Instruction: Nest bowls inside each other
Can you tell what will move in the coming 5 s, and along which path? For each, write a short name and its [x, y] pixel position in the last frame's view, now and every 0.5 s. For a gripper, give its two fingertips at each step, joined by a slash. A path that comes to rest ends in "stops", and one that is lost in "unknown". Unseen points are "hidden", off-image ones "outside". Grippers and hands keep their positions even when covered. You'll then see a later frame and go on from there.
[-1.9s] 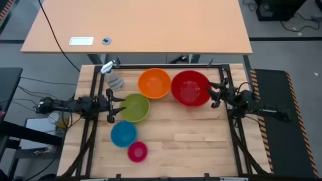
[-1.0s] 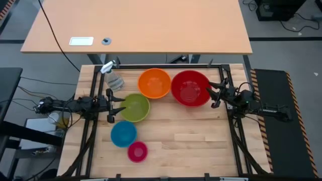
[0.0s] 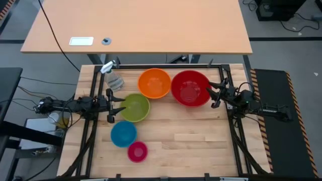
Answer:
orange bowl: [154, 83] [154, 83] [154, 83] [154, 83] [154, 83] [154, 82] [153, 81] [152, 79] [152, 78] [156, 66] [180, 65]
robot's left gripper: [125, 101]/[126, 107] [125, 100]/[125, 106] [124, 98]/[124, 104] [121, 85]/[122, 91] [129, 88]/[130, 94] [130, 83]/[132, 89] stops
robot's right gripper: [206, 87]/[208, 82] [206, 87]/[208, 82] [213, 81]/[215, 77] [196, 78]/[198, 73] [169, 88]/[170, 83] [161, 97]/[160, 90] [161, 97]/[160, 93] [160, 96]/[159, 91] [159, 92]/[158, 89] [157, 83]/[157, 83] [176, 83]/[176, 83]

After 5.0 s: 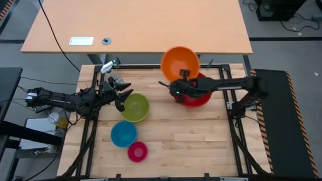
orange bowl: [180, 65] [191, 82] [190, 87] stops
green bowl: [135, 108] [135, 108] [135, 108] [135, 108] [134, 108] [140, 102] [145, 93] [161, 78] [185, 80] [190, 86] [190, 88]
robot's right gripper: [176, 83]/[176, 83] [187, 99]/[187, 98] [188, 104]/[189, 100] [163, 113]/[163, 107] [146, 121]/[143, 115] [145, 113]/[145, 112] [149, 107]/[149, 107] [158, 93]/[158, 92] [181, 93]/[182, 93] [185, 101]/[185, 98] [176, 103]/[177, 95]

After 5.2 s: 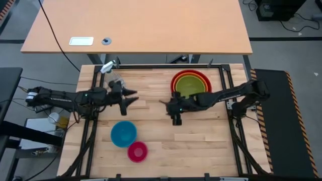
blue bowl: [124, 134] [124, 134] [124, 133] [125, 132] [132, 128] [138, 124] [173, 98] [189, 88] stops
robot's left gripper: [137, 93]/[139, 98] [128, 123]/[129, 129] [127, 123]/[128, 129] [124, 117]/[125, 123] [125, 118]/[125, 122] [136, 112]/[136, 112] [165, 86]/[165, 86] [185, 77]/[185, 78] [182, 76]/[184, 82] [172, 92]/[171, 98] [148, 125]/[148, 130]
robot's right gripper: [166, 114]/[166, 106] [163, 123]/[162, 116] [166, 125]/[165, 118] [165, 125]/[164, 118] [165, 126]/[164, 120] [168, 129]/[167, 123] [187, 111]/[188, 105] [191, 108]/[192, 102] [190, 109]/[192, 103] [192, 105]/[193, 99] [190, 108]/[191, 103]

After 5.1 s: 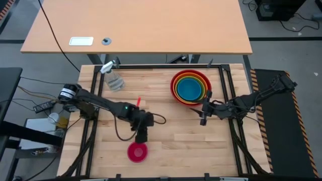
small pink bowl: [137, 152] [137, 152] [144, 142] [161, 119] [175, 101] [184, 93] [189, 89] stops
robot's left gripper: [147, 129]/[147, 134] [141, 136]/[141, 144] [139, 139]/[139, 144] [155, 121]/[155, 121] [176, 89]/[176, 89] [186, 79]/[186, 79] [182, 78]/[184, 84] [170, 80]/[171, 85] [145, 86]/[147, 92] [128, 92]/[129, 96] [124, 102]/[124, 105]
robot's right gripper: [190, 108]/[191, 102] [187, 109]/[188, 103] [186, 110]/[187, 104] [188, 110]/[189, 104] [192, 115]/[194, 109] [195, 124]/[195, 119] [195, 125]/[195, 119] [196, 113]/[197, 107] [198, 96]/[198, 92] [202, 92]/[202, 89] [205, 90]/[206, 87]

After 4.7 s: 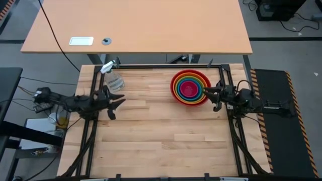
robot's left gripper: [124, 96]/[125, 99] [125, 109]/[125, 113] [126, 114]/[126, 118] [126, 107]/[126, 110] stops
robot's right gripper: [204, 91]/[204, 88] [207, 88]/[208, 85] [212, 83]/[212, 80] stops

